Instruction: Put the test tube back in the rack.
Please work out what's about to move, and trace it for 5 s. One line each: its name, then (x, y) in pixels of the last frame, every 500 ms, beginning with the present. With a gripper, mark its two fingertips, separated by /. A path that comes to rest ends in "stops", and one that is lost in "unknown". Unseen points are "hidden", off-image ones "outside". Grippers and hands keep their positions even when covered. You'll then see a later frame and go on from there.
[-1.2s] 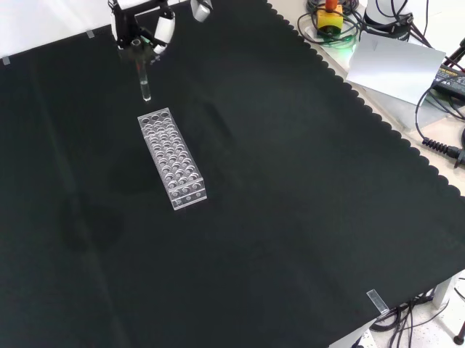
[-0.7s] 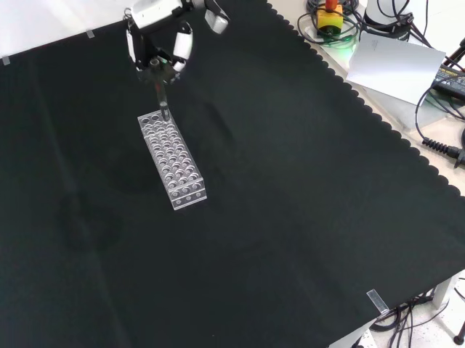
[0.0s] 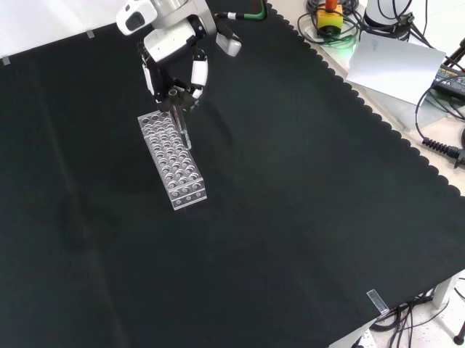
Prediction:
clear glass test tube: (181, 122) (188, 138) (189, 147) (183, 148) (183, 152) (186, 155) (185, 153) (186, 154) (189, 157) (192, 163) (194, 170)
black and white robot gripper: (169, 108)/(185, 102) (176, 126)/(191, 120) (177, 137)/(192, 129) (170, 138)/(186, 131) (170, 142)/(186, 135) (174, 146)/(189, 139) (173, 144)/(188, 137) (174, 145)/(189, 138) (178, 149)/(193, 142) (180, 155)/(196, 148) (183, 162)/(198, 155)

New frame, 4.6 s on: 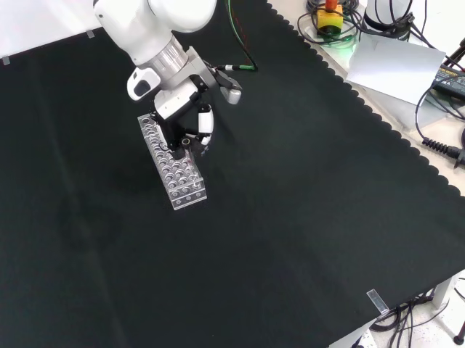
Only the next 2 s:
clear glass test tube: (192, 164) (194, 172) (201, 176) (204, 174) (201, 177)
black and white robot gripper: (181, 156)/(196, 149) (184, 164)/(198, 157) (191, 169)/(206, 161) (196, 170)/(210, 162) (176, 171)/(214, 159)

